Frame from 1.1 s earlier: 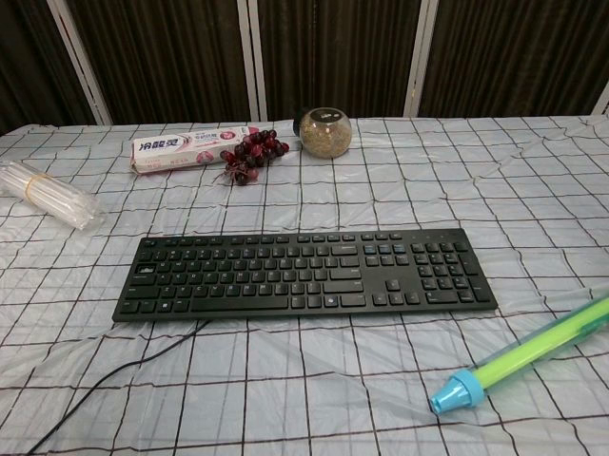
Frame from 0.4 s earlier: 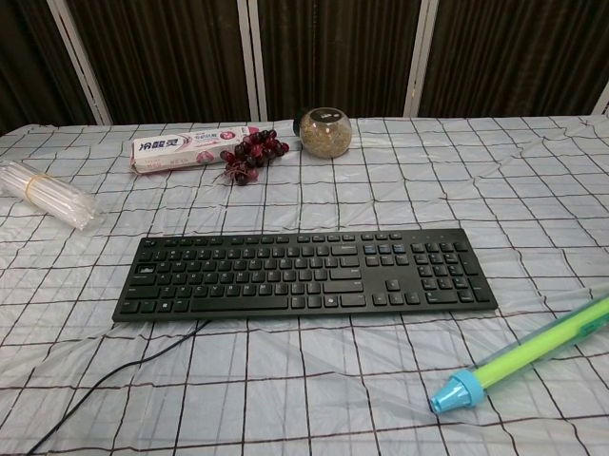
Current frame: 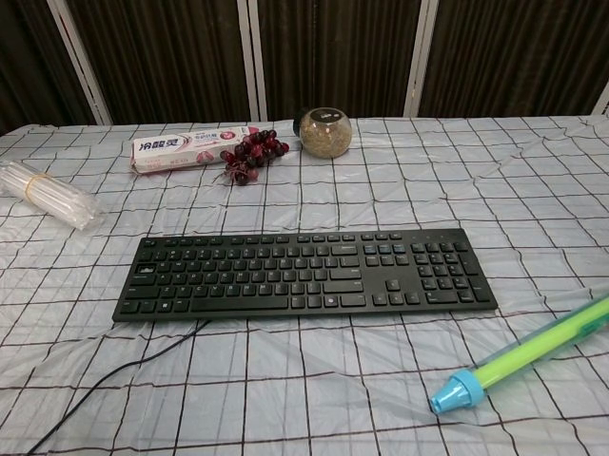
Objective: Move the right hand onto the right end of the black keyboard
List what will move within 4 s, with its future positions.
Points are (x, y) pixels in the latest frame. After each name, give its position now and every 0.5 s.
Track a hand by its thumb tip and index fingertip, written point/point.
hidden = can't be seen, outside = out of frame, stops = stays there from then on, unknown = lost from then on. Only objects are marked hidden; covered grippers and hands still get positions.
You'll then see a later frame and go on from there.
right robot hand: outside outside (580, 295)/(534, 228) (497, 292)/(465, 246) (490, 293)/(462, 255) (481, 284)/(460, 250) (481, 293)/(458, 259) (475, 287)/(454, 251) (463, 257)/(441, 219)

